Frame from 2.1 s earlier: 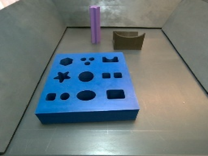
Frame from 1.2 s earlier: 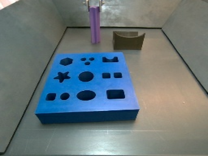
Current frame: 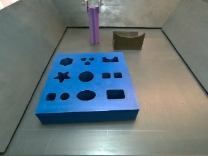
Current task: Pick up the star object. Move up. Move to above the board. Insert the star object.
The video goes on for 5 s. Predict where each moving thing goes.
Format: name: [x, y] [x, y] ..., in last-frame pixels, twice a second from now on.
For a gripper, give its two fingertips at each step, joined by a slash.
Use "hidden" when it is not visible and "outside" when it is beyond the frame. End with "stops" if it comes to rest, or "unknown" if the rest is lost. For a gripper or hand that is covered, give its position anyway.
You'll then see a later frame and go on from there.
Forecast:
purple star peg: [94, 25] [94, 17] [96, 8] [97, 2] [97, 2] [97, 4] [95, 7] [94, 10] [92, 13] [77, 25] [62, 37]
gripper: [98, 12]/[89, 12] [98, 2]/[89, 3] outside outside outside outside outside outside outside outside [75, 4]/[58, 0]

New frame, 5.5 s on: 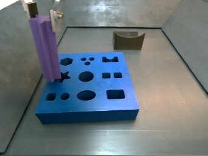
purple star peg: [47, 49] [51, 46] [58, 49] [60, 48] [57, 49] [57, 49] [58, 48] [58, 48] [56, 49] [58, 50] [62, 53]
gripper: [56, 30]/[40, 26] [61, 27]/[45, 23] [68, 31]/[53, 27] [70, 30]/[55, 26] [67, 30]/[52, 26] [65, 32]/[50, 28] [70, 29]/[55, 25] [67, 29]/[53, 26] [65, 31]/[51, 27] [68, 31]/[53, 28] [71, 31]/[56, 28]

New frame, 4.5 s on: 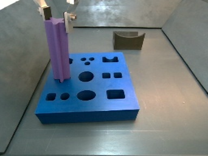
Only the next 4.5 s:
purple star peg: [58, 50] [62, 53] [66, 55] [65, 55] [65, 56] [64, 56] [57, 58] [52, 60] [50, 63] [49, 65]
blue board with shaped holes: [88, 86] [91, 88] [93, 90] [93, 90] [94, 91] [94, 91] [92, 92] [89, 94] [86, 96] [83, 99]
gripper: [68, 31]/[53, 28] [71, 31]/[56, 28] [77, 35]/[62, 34] [75, 35]/[60, 34] [76, 35]/[60, 34] [75, 36]/[59, 35] [66, 36]/[51, 37] [55, 43]/[40, 44] [52, 49]/[37, 49] [57, 53]/[43, 51]

